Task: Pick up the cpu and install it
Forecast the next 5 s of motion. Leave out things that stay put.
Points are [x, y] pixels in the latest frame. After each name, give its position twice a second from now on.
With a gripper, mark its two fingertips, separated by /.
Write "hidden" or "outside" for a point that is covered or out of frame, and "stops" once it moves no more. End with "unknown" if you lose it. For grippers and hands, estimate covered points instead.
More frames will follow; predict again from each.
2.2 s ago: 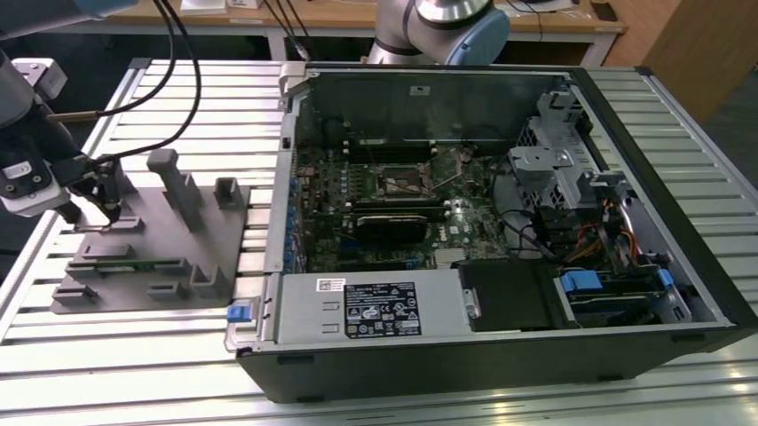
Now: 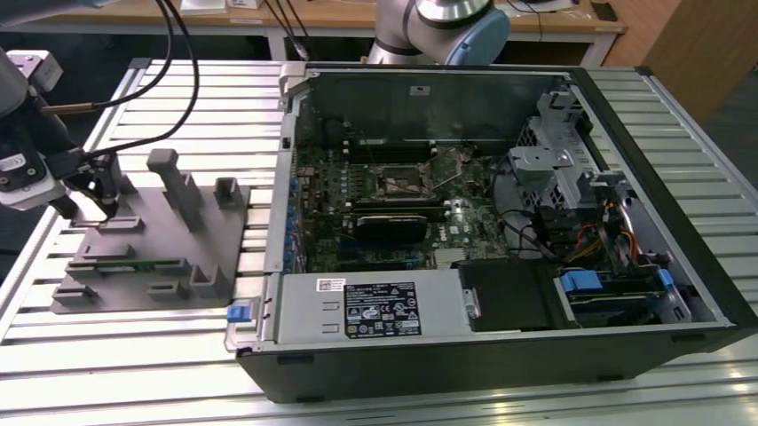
silver square CPU: [89, 211] [88, 209] [87, 208] [85, 206] [85, 205] [84, 204] [83, 203] [82, 202] stops
gripper: [119, 220]/[84, 221] [118, 219]/[83, 221] [117, 218]/[82, 219] [116, 216]/[81, 218] [115, 215]/[80, 216] [115, 214]/[79, 216] [114, 213]/[78, 214] [113, 212]/[77, 213] stops

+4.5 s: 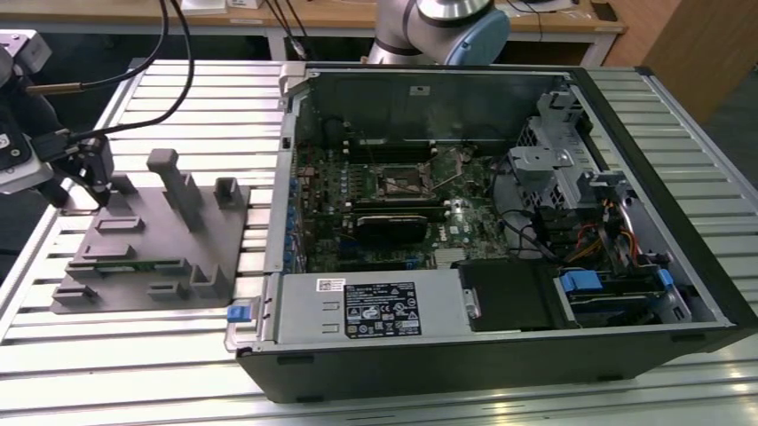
silver square CPU: [79, 199] [79, 198] [78, 197] [77, 195] [75, 193] [74, 192] [73, 191] [71, 188] [68, 185] [65, 181] [62, 177]
gripper: [111, 209]/[75, 211] [110, 208]/[74, 209] [109, 207]/[73, 208] [108, 205]/[71, 207] [106, 203]/[70, 205] [105, 202]/[69, 203] [104, 201]/[68, 202] [103, 199]/[66, 200] [101, 196]/[63, 197] [98, 193]/[60, 194] [95, 188]/[57, 190]

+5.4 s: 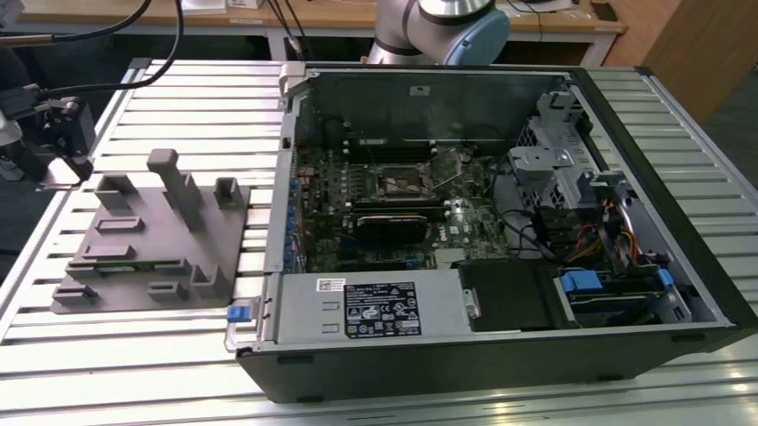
silver square CPU: [59, 174] [57, 171] [56, 167] [53, 164] [52, 162] [50, 159] [47, 156] [44, 152] [41, 149] [38, 145] [36, 142]
gripper: [93, 185]/[54, 186] [91, 182]/[52, 183] [89, 180]/[50, 181] [88, 177]/[48, 179] [86, 175]/[46, 176] [84, 172]/[44, 173] [82, 169]/[42, 170] [80, 166]/[39, 167] [77, 162]/[36, 163] [75, 159]/[34, 160] [73, 156]/[31, 157]

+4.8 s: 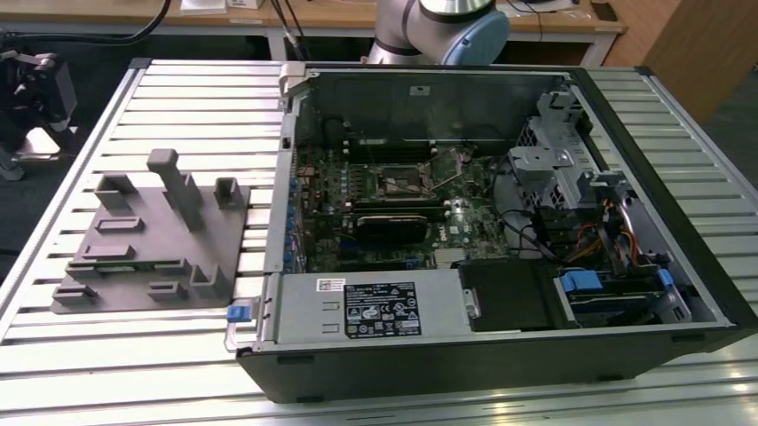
silver square CPU: [37, 143] [34, 139] [31, 135] [28, 131] [25, 127] [22, 123] [19, 118] [16, 114] [13, 111] [11, 107] [8, 103]
gripper: [74, 157]/[32, 158] [72, 154]/[30, 155] [69, 150]/[27, 151] [67, 147]/[24, 148] [64, 143]/[21, 144] [60, 139]/[17, 140] [57, 135]/[13, 136] [55, 131]/[10, 132] [52, 127]/[7, 128] [49, 124]/[4, 125] [47, 121]/[1, 122]

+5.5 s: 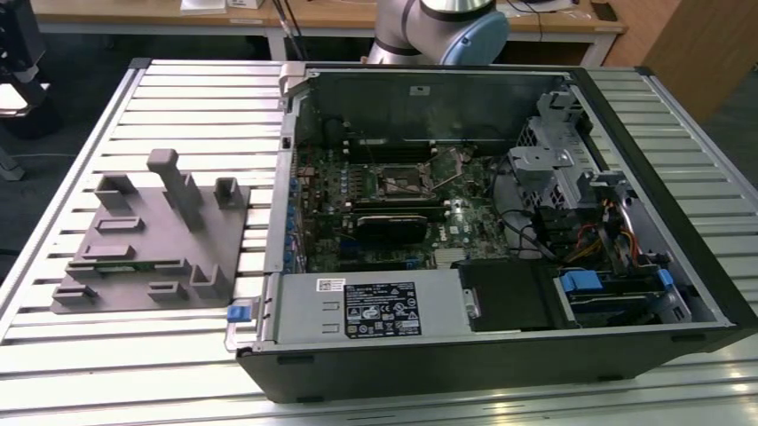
silver square CPU: [6, 99] [3, 95] [1, 90] [0, 84] [6, 81] [13, 77] [20, 75] [33, 75] [46, 75] [58, 75] [70, 75]
gripper: [44, 117]/outside [41, 113]/outside [38, 108]/outside [34, 102]/outside [29, 95]/outside [39, 93]/outside [61, 93]/[13, 94] [71, 93]/[23, 94] [84, 93]/[36, 94] [95, 93]/[47, 93] [106, 93]/[59, 93]

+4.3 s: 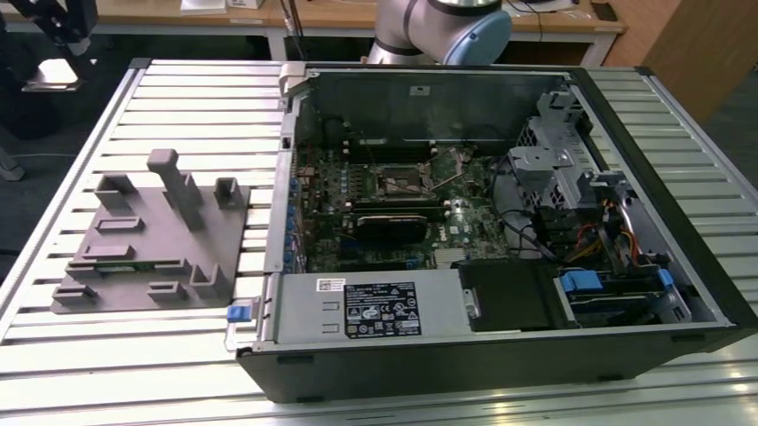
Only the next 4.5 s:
silver square CPU: [53, 75] [65, 75] [76, 75] [85, 75] [92, 75] [100, 75] [109, 75] [116, 75] [124, 75] [131, 75]
gripper: [91, 93]/[43, 94] [101, 93]/[54, 93] [112, 93]/[65, 93] [120, 92]/[73, 93] [127, 92]/[80, 93] [136, 92]/[89, 93] [142, 92]/[96, 92] [149, 92]/[102, 92] [155, 92]/[109, 92] [166, 92]/[120, 92]

